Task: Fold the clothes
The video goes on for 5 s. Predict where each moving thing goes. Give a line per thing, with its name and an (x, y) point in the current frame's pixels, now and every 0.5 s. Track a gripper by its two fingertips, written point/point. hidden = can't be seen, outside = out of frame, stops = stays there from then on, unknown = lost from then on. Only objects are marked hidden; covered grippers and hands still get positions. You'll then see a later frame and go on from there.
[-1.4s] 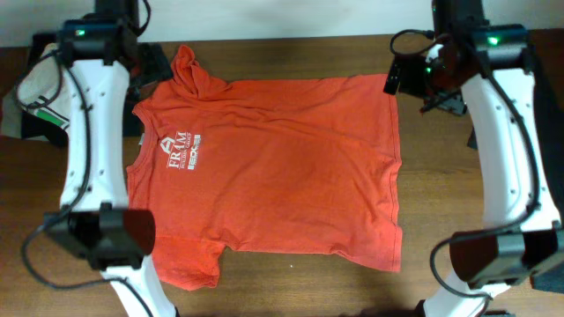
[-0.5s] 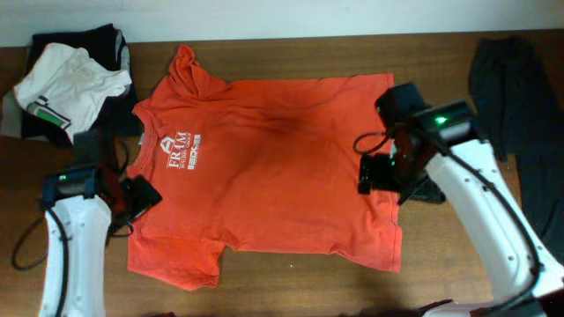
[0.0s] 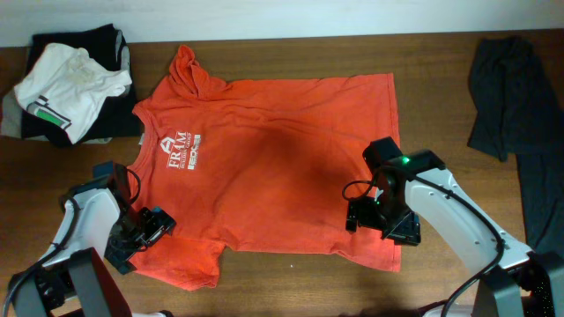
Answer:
red T-shirt: (264, 168) (264, 170) (264, 172) (266, 175) (268, 182) (269, 156) (269, 145) (269, 144) (269, 144) (276, 149) (285, 155)
robot's left gripper: (136, 267)/(169, 235) (146, 280)/(172, 244) (163, 262)/(165, 257) (163, 261)/(164, 260) (166, 268)/(166, 268) (151, 226)/(151, 226) (162, 174)/(162, 174) (151, 195)/(180, 167) (163, 209)/(177, 199) (148, 222)/(149, 221) (127, 213)/(127, 213)
robot's right gripper: (351, 231)/(394, 241) (346, 226)/(388, 238) (346, 231)/(386, 249) (351, 258)/(387, 282) (369, 263)/(369, 263) (381, 217)/(381, 217) (381, 173)/(383, 175) (378, 158)/(409, 176) (375, 194)/(375, 194) (384, 207)/(384, 207) (408, 209)/(408, 209)

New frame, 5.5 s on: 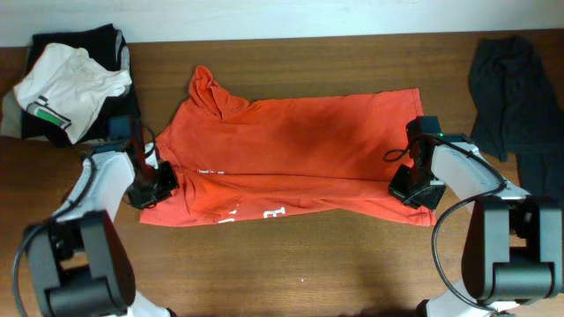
red T-shirt: (286, 156) (286, 156) (256, 170) stops
robot's left gripper: (170, 195)/(170, 195) (174, 197)/(174, 197) (132, 227)/(132, 227) (111, 219)/(121, 210) (143, 231)/(179, 205) (168, 237)/(177, 230) (177, 219)/(177, 219) (156, 244)/(184, 224) (161, 242)/(179, 229) (171, 237)/(171, 237) (163, 254)/(196, 229)
robot's right gripper: (406, 204)/(406, 204) (406, 204)/(406, 204) (407, 208)/(407, 209) (386, 175)/(414, 188) (376, 175)/(408, 190) stops

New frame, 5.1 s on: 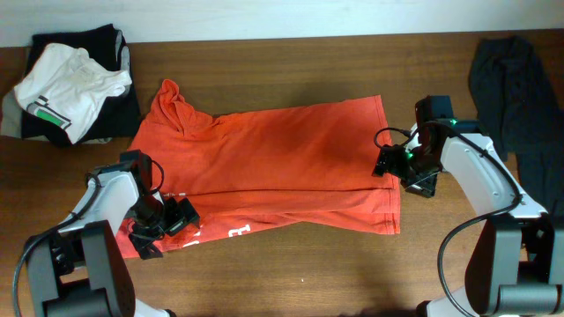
robot's left gripper: (163, 255)/(198, 228) (179, 244)/(185, 239) (182, 232)/(182, 232) (182, 232)/(182, 232) (182, 232)/(182, 232) (178, 213)/(178, 213) (171, 169)/(171, 169) (156, 173)/(184, 148) (157, 180)/(186, 155) stops
robot's right gripper: (374, 174)/(406, 189) (374, 173)/(406, 188) (373, 179)/(405, 193) (380, 196)/(397, 204) (388, 202)/(392, 204) (387, 185)/(387, 185) (385, 163)/(385, 163) (376, 142)/(405, 163) (368, 167)/(387, 179) (376, 168)/(376, 168) (375, 146)/(396, 160)

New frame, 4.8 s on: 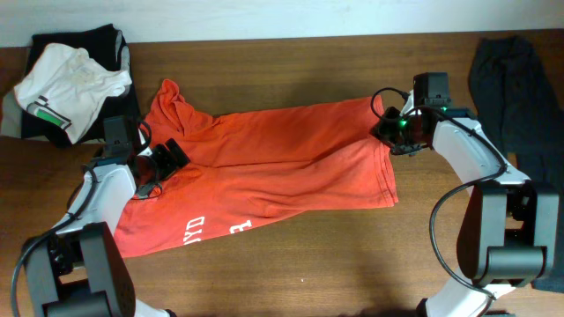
red T-shirt: (252, 167) (254, 168) (255, 168) (256, 168) (256, 168) (265, 172) (271, 175) stops
robot's left gripper: (155, 182)/(185, 157) (148, 202)/(181, 176) (156, 231)/(189, 206) (158, 243)/(193, 218) (159, 240)/(192, 215) (167, 239)/(199, 212) (162, 194)/(195, 169) (200, 132)/(233, 118) (194, 136)/(227, 121) (201, 127)/(221, 117) (212, 126)/(212, 126)
robot's right gripper: (369, 129)/(384, 140) (365, 171)/(370, 172) (377, 200)/(378, 200) (426, 221)/(426, 221) (385, 195)/(386, 195) (398, 219)/(398, 219) (421, 170)/(455, 193) (411, 139)/(450, 158) (403, 143)/(442, 160) (399, 147)/(435, 163) (400, 124)/(434, 138)

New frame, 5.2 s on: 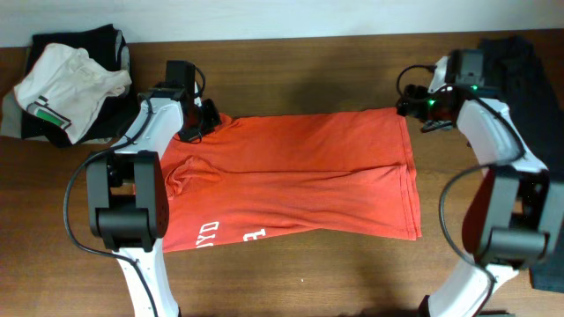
red T-shirt: (271, 175) (271, 175) (272, 178) (273, 182) (273, 192) (275, 200) stops
robot's left gripper: (212, 126)/(212, 126) (212, 127)/(212, 127) (211, 128)/(211, 128) (186, 136)/(186, 136) (175, 160)/(175, 160) (165, 198)/(165, 198) (151, 223)/(169, 219) (195, 206)/(223, 198) (196, 214)/(218, 208) (197, 209)/(210, 206) (203, 212)/(204, 212)
robot's right gripper: (397, 104)/(425, 114) (376, 113)/(405, 117) (393, 114)/(394, 114) (413, 124)/(413, 124) (415, 147)/(415, 147) (411, 165)/(412, 165) (399, 183)/(432, 193) (395, 180)/(436, 192) (395, 178)/(436, 190) (396, 176)/(437, 188) (404, 166)/(448, 179)

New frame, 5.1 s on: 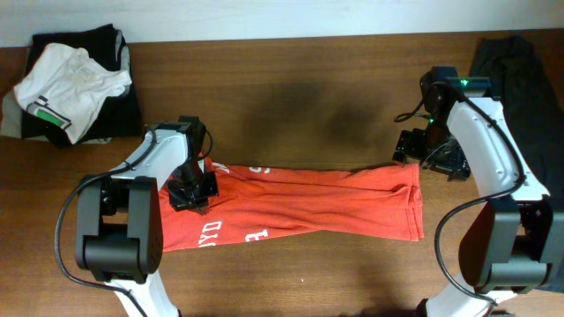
red T-shirt: (277, 203) (277, 203) (277, 203) (277, 203) (263, 204) (228, 205) (228, 205) (251, 204) (273, 203) (264, 203) (254, 204)
robot's left gripper: (204, 212)/(204, 212) (187, 218)/(187, 218) (179, 238)/(185, 236) (199, 194)/(204, 192) (186, 200)/(186, 200) (144, 208)/(153, 200) (123, 211)/(157, 184) (130, 212)/(163, 184) stops
robot's right gripper: (404, 166)/(448, 179) (410, 170)/(455, 184) (409, 172)/(454, 186) (386, 187)/(391, 188) (394, 195)/(395, 195) (393, 171)/(413, 178) (357, 189)/(389, 202) (345, 207)/(347, 207) (406, 176)/(407, 176) (310, 179)/(312, 179) (297, 160)/(338, 162)

